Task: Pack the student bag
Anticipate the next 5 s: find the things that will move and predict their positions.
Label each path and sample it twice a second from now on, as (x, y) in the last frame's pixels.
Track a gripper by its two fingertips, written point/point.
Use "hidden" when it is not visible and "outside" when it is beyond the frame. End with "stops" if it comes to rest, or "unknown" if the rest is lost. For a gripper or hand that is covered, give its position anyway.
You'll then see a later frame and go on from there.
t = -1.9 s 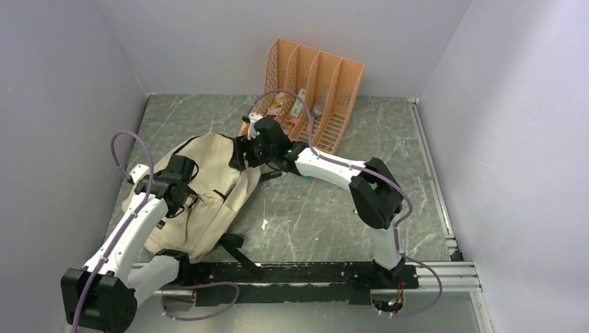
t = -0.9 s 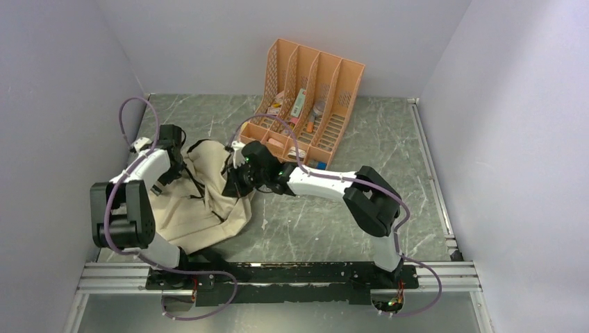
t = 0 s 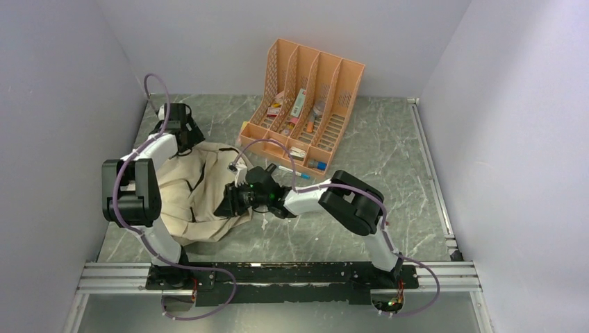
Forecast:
pink highlighter with yellow cap: (241, 133) (241, 133) (241, 133) (241, 133) (241, 133) (242, 133) (242, 133) (243, 133) (250, 135) (256, 136) (262, 137)
robot's left gripper: (178, 152)/(199, 141) (155, 124)/(180, 113) (205, 106)/(228, 109) (215, 117)/(235, 121) (227, 132)/(245, 137) (230, 133)/(247, 139) (234, 139)/(247, 143) (237, 141)/(241, 142) (225, 115)/(230, 116) (240, 124)/(244, 126) (255, 152)/(259, 155)
robot's right gripper: (215, 213)/(218, 211) (227, 227)/(233, 224) (246, 212)/(256, 204) (274, 203)/(286, 197) (280, 202)/(293, 197) (282, 202)/(295, 197) (284, 201)/(296, 197) (285, 201)/(298, 196) (285, 201)/(297, 197) (293, 179)/(307, 177) (292, 145)/(308, 147)

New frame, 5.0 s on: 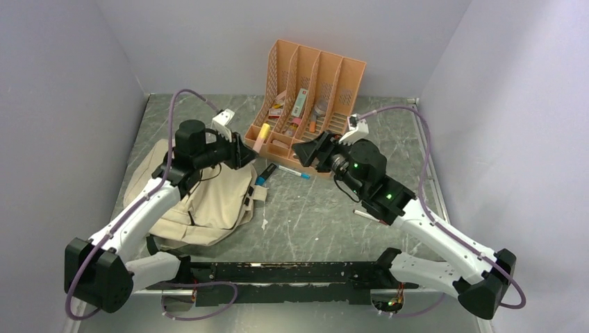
pink highlighter with yellow cap: (261, 137) (271, 140) (279, 141) (281, 144) (287, 151) (289, 157) (290, 161) (290, 163) (290, 163) (266, 162) (235, 170)
robot's left gripper: (254, 152)/(258, 154) (269, 155)/(273, 157) (274, 158)/(278, 160) (273, 157)/(277, 159) (216, 159)/(238, 156) (175, 172)/(200, 169) (179, 175)/(202, 178) (187, 177)/(206, 182) (193, 176)/(195, 176) (188, 165)/(188, 165) (190, 165)/(190, 165)
robot's right gripper: (294, 144)/(310, 147) (272, 147)/(285, 150) (273, 144)/(279, 146) (275, 145)/(276, 146) (287, 147)/(289, 148) (287, 156)/(289, 157) (289, 159)/(291, 160) (288, 161)/(290, 161) (289, 161)/(291, 161) (271, 161)/(273, 161) (228, 171)/(229, 172)

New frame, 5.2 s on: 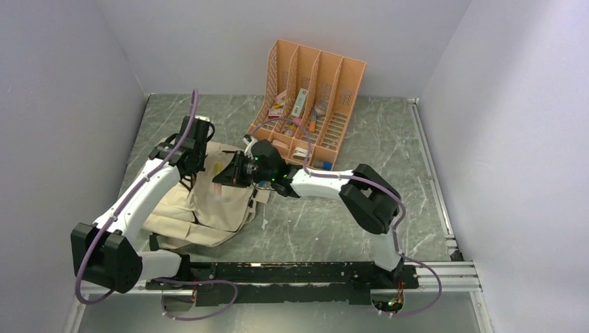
pink highlighter with yellow cap: (218, 178) (203, 186) hidden hidden hidden hidden hidden hidden hidden hidden hidden
robot's right gripper: (215, 181)/(217, 181) (201, 183)/(202, 184) (200, 170)/(201, 171) (195, 166)/(196, 168) (184, 177)/(191, 180) (199, 175)/(208, 175) (239, 168)/(252, 166) (301, 175)/(316, 175) (332, 185)/(351, 198) (356, 191)/(370, 211) (359, 199)/(373, 219)

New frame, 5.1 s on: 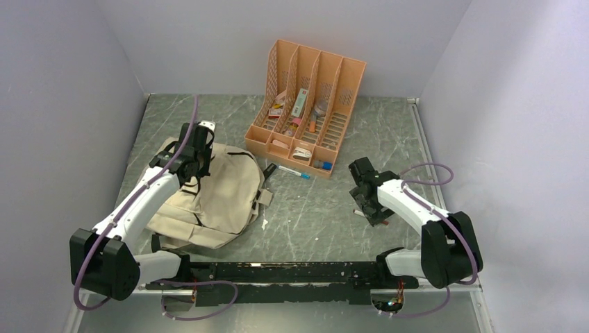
white marker with red cap: (371, 217) (371, 217) (369, 209) (362, 197) (335, 181) (281, 177) (234, 186) (219, 187) (207, 178) hidden hidden
robot's right gripper: (359, 201)/(372, 220) (362, 208)/(369, 218) (364, 208)/(366, 211) (358, 203)/(358, 204) (340, 184)/(340, 184) (275, 181)/(276, 181) (235, 198)/(235, 198) (221, 192)/(221, 192) (209, 183)/(209, 183) (199, 169)/(199, 169) (192, 177)/(198, 178)

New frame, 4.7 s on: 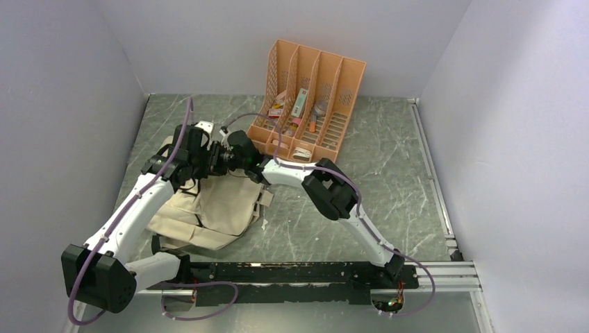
robot's left gripper: (201, 169)/(201, 169) (201, 169)/(201, 169) (201, 169)/(202, 169) (202, 169)/(202, 169) (185, 167)/(185, 167) (168, 165)/(169, 165) stops
robot's right gripper: (192, 171)/(194, 171) (197, 175)/(203, 176) (227, 171)/(233, 170) (267, 169)/(276, 169) (264, 173)/(275, 174) (260, 171)/(272, 172) (267, 165)/(279, 167) (264, 167)/(275, 169) (264, 168)/(275, 169) (273, 172)/(275, 171) (280, 186)/(286, 184)

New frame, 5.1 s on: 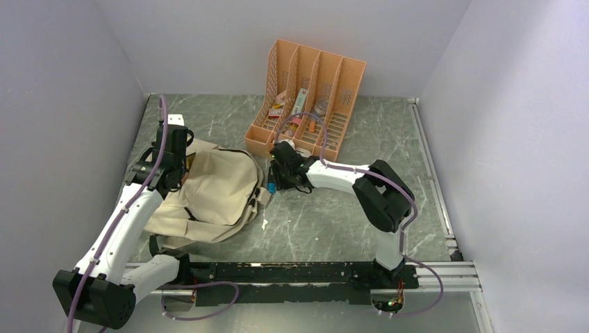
black highlighter with blue cap: (271, 180) (271, 180) (275, 180) (285, 182) (287, 184) (242, 180) hidden hidden hidden hidden hidden
robot's left gripper: (170, 162)/(170, 162) (170, 162)/(170, 162) (170, 162)/(171, 162) (173, 162)/(174, 162) (191, 162)/(191, 162) (201, 162)/(202, 163) stops
robot's right gripper: (278, 185)/(287, 183) (268, 175)/(278, 174) (271, 178)/(280, 177) (288, 191)/(294, 189) (286, 178)/(292, 177) (239, 178)/(244, 178) (215, 174)/(219, 175) (198, 164)/(202, 166) (186, 169)/(191, 169) (202, 169)/(211, 167) (247, 167)/(259, 162)

